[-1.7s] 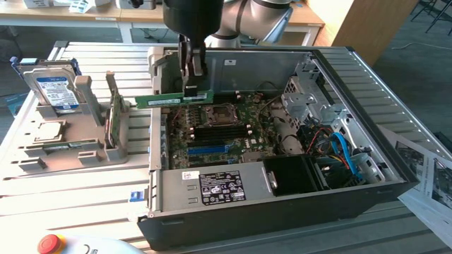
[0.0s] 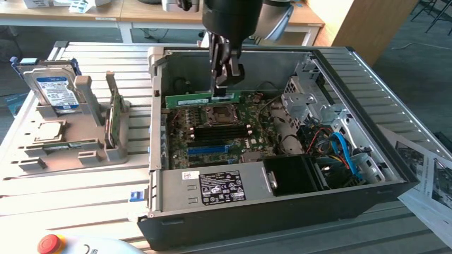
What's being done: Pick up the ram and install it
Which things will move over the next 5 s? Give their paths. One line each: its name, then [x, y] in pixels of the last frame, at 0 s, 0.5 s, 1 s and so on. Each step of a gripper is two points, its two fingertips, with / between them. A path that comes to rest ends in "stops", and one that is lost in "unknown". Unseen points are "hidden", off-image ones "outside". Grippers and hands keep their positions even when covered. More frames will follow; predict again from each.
green RAM stick: [203, 99] [210, 99] [217, 99] [223, 99] [227, 99] [228, 99] stops
gripper: [217, 95]/[217, 96] [225, 95]/[225, 96] [232, 95]/[232, 96] [239, 95]/[239, 95] [244, 95]/[244, 95] stops

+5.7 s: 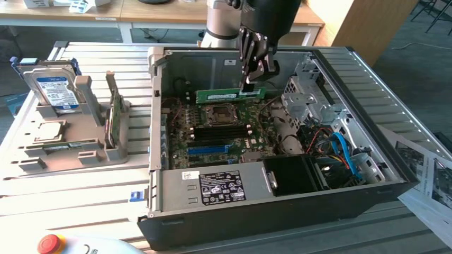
green RAM stick: [231, 95] [231, 93] [231, 91] [231, 90] [231, 88] [231, 87] [231, 85] stops
gripper: [245, 90]/[245, 90] [245, 88]/[245, 88] [244, 86]/[245, 86] [244, 84]/[244, 84] [244, 82]/[244, 82] [244, 80]/[244, 81] stops

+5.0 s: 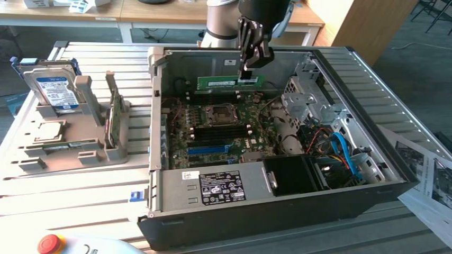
green RAM stick: [230, 83] [230, 84] [229, 86] [229, 88] [228, 89] [227, 91] [227, 92] [227, 92] [226, 93] stops
gripper: [243, 78]/[243, 78] [242, 79]/[243, 79] [242, 81]/[242, 81] [241, 83]/[241, 83] [240, 85]/[240, 86] [239, 87]/[239, 87] [239, 87]/[239, 87] [239, 87]/[239, 88] [238, 89]/[239, 89] [238, 91]/[238, 92] [238, 93]/[238, 94]

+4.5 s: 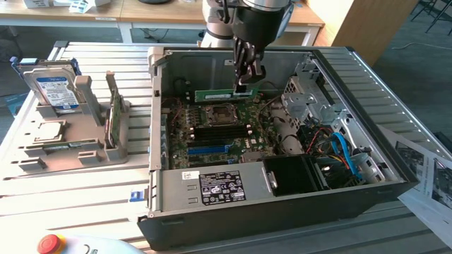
green RAM stick: [226, 95] [226, 97] [226, 98] [226, 99] [225, 99] [225, 100] [225, 101] [225, 102] stops
gripper: [238, 91]/[238, 92] [238, 93]/[238, 94] [237, 94]/[238, 95] [237, 95]/[237, 95] [237, 96]/[237, 96] [237, 97]/[237, 97] [237, 97]/[237, 98] [237, 98]/[237, 99] stops

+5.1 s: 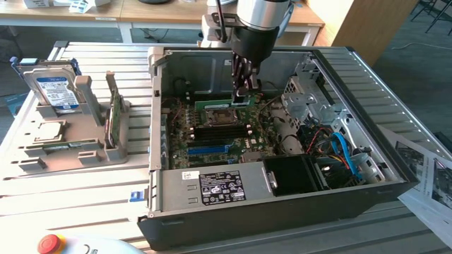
green RAM stick: [225, 105] [225, 106] [225, 107] [224, 109] [224, 110] [224, 111] [224, 113] [223, 114] stops
gripper: [236, 101]/[236, 102] [236, 103]/[236, 103] [235, 104]/[236, 104] [235, 105]/[235, 106] [235, 107]/[235, 107] [235, 108]/[235, 108] [234, 109]/[235, 110] [234, 110]/[234, 111] stops

